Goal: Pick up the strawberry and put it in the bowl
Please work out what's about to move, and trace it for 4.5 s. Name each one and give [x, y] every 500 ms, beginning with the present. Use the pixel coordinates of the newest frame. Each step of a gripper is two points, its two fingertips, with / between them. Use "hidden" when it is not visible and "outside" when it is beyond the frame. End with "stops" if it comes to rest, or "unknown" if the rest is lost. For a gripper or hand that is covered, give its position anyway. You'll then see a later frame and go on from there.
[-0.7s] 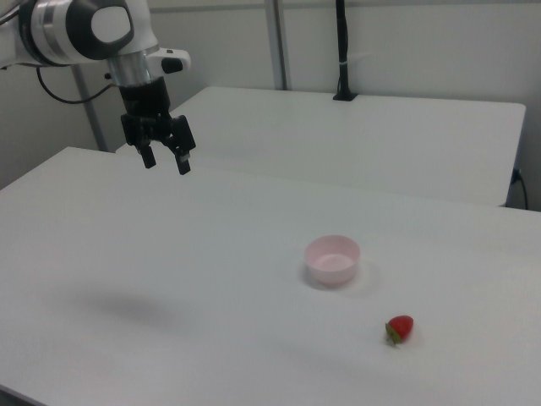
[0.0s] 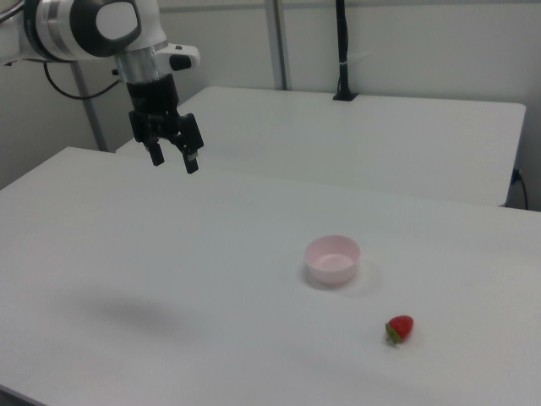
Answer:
red strawberry: [400, 329] [400, 329] [400, 329] [400, 329] [400, 329] [400, 329] [384, 300] [362, 261] [349, 261] [335, 261]
gripper: [194, 172]/[163, 165] [198, 173]/[167, 166] [227, 183]/[197, 174] [325, 237]/[288, 225] [400, 293]/[358, 280] [415, 325]/[378, 312] [412, 328]/[394, 318] [377, 268]/[361, 258] [347, 249]/[327, 235] [310, 206]/[280, 191]

